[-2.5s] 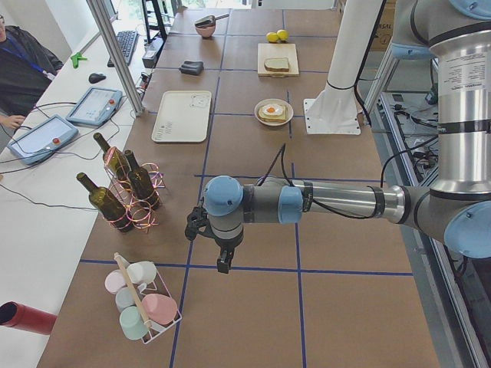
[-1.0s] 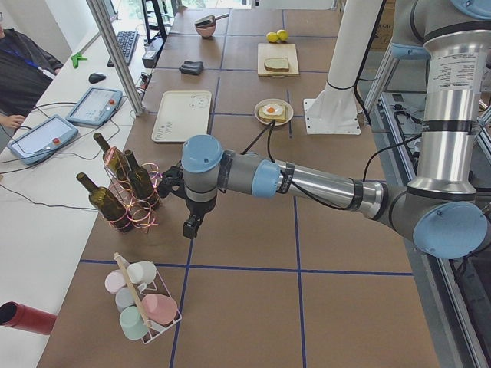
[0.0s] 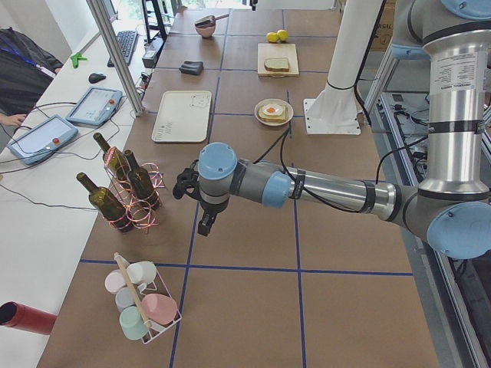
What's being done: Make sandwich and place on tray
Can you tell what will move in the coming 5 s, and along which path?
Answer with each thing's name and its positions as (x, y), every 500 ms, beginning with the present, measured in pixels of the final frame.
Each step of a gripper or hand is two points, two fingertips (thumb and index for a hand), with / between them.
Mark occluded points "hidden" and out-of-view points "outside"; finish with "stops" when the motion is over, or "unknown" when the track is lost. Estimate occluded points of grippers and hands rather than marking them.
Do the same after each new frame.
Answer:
robot's left gripper: (208, 233)/(220, 208) (222, 248)/(230, 222) stops
robot's right gripper: (254, 12)/(252, 8) (254, 25)/(252, 20) (259, 44)/(257, 39) (269, 53)/(268, 48) (275, 61)/(274, 57) (277, 59)/(276, 56) (276, 61)/(276, 59) (276, 62)/(275, 60) (276, 61)/(276, 60) (278, 60)/(278, 60) (278, 56)/(278, 56)

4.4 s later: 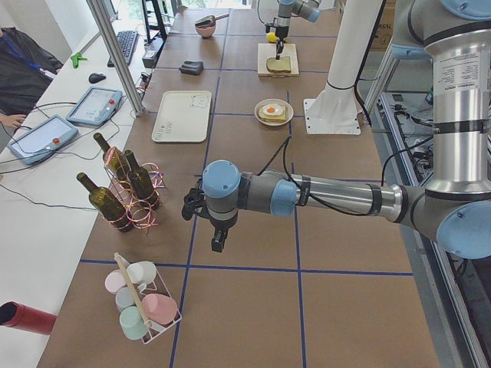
plain bread slice: (278, 64) (276, 66) (274, 68) (273, 77) (273, 93) (273, 102) (272, 106) stops
robot's left gripper: (220, 246)/(229, 220) (220, 246)/(228, 220) (220, 245)/(228, 219) (220, 245)/(228, 219) (220, 245)/(228, 219) (220, 245)/(228, 219) (220, 245)/(228, 219) (220, 244)/(228, 218) (220, 245)/(228, 219) (218, 244)/(227, 218) (205, 236)/(219, 213)
robot's right gripper: (278, 60)/(277, 60) (278, 57)/(278, 57) (275, 60)/(275, 59) (269, 73)/(269, 73) (271, 87)/(271, 87) (272, 97)/(272, 97) (271, 100)/(271, 99) (271, 100)/(271, 100) (272, 101)/(271, 98) (261, 92)/(259, 87) (247, 75)/(243, 67)

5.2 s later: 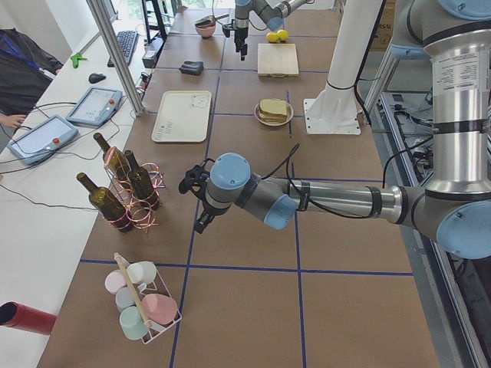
plain bread slice: (273, 107) (273, 107) (273, 107) (273, 107) (273, 107) (273, 107) (273, 107) (273, 107) (272, 106) (271, 103) (262, 99)
round white plate: (274, 113) (274, 113) (274, 113) (274, 113) (274, 113) (274, 113) (274, 113) (274, 113) (273, 111) (271, 108) (262, 104)
bread slice with fried egg: (272, 113) (272, 113) hidden hidden (272, 113) (272, 113) (272, 113) (272, 113) (272, 111) (270, 108) (262, 104)
robot's left gripper: (202, 228)/(218, 206) (214, 202)/(227, 181) (232, 168)/(238, 148) (251, 135)/(251, 116) (266, 125)/(264, 109) (271, 129)/(268, 118) (277, 131)/(275, 121) (277, 129)/(276, 123) (276, 128)/(275, 123) (276, 125)/(276, 124) (270, 117)/(270, 116)
robot's right gripper: (243, 63)/(239, 56) (247, 32)/(241, 26) (257, 17)/(254, 11) (261, 11)/(259, 6) (265, 10)/(263, 4) stops

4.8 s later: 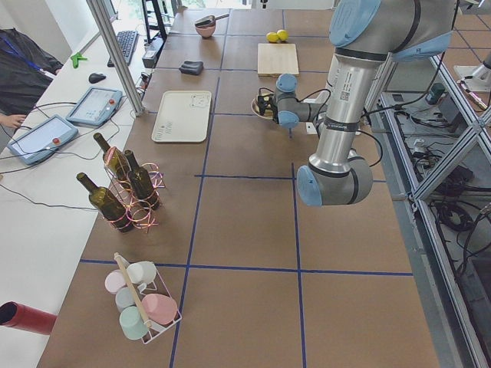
plain bread slice: (270, 102) (251, 94) (231, 88) (208, 93) (188, 98) (187, 105) (187, 107) (187, 107) hidden hidden hidden
round white plate: (270, 107) (251, 99) (231, 92) (207, 98) (187, 103) (185, 111) stops
bread slice with fried egg: (269, 107) (250, 99) (231, 92) (207, 98) (186, 103) (184, 111) (184, 113) (184, 113) hidden hidden hidden
human hand on the left: (25, 116)/(21, 123) (25, 116)/(21, 123) (25, 116)/(22, 123) (27, 113)/(25, 119) (29, 111)/(28, 115) outside outside (22, 89)/(25, 94) outside outside outside
robot's left gripper: (275, 120)/(275, 120) (259, 112)/(259, 111) (231, 108)/(231, 107) (204, 112)/(204, 111) (187, 116)/(187, 116) (184, 122)/(184, 122) (184, 126)/(184, 116) (180, 122)/(182, 106) (187, 123)/(191, 107) (191, 134)/(199, 118) (187, 174)/(200, 157)

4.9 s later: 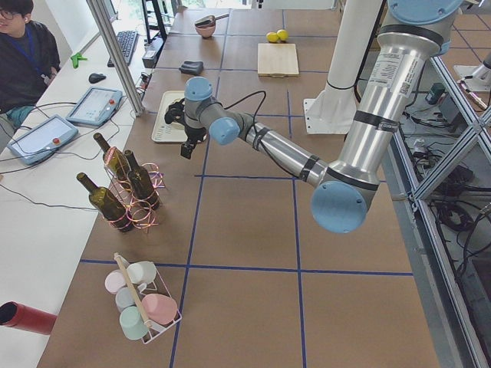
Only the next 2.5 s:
robot's left gripper: (188, 167)/(200, 151) (196, 216)/(211, 196) (222, 247)/(232, 223) (231, 255)/(241, 231) (234, 262)/(244, 237) (234, 277)/(241, 248)

